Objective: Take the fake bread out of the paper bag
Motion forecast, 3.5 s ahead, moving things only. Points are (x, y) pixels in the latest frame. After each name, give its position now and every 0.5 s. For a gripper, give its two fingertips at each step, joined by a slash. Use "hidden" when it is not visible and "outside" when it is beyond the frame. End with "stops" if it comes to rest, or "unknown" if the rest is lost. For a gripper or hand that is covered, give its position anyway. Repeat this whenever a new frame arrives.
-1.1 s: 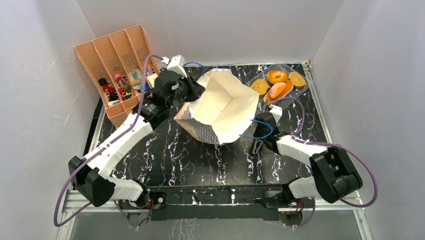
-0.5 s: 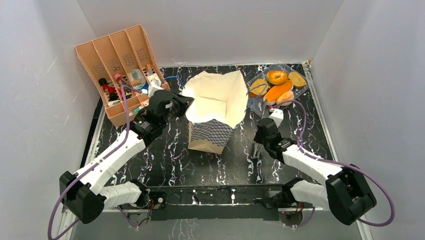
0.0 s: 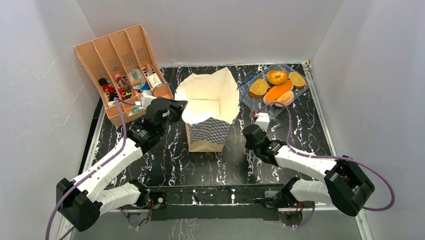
metal tongs: (251, 136) (248, 138) (246, 140) stops
robot's left gripper: (186, 101)/(186, 101) (184, 104)/(186, 99) (180, 106)/(184, 96) (169, 103)/(175, 91) (134, 86)/(144, 73) (117, 83)/(138, 71) (114, 98)/(131, 88) (126, 108)/(142, 102)
robot's right gripper: (249, 143)/(249, 143) (239, 147)/(239, 147) (236, 146)/(241, 146) (234, 142)/(241, 141) (238, 134)/(247, 134) (256, 99)/(273, 103) (277, 92)/(294, 99) (274, 94)/(291, 103)

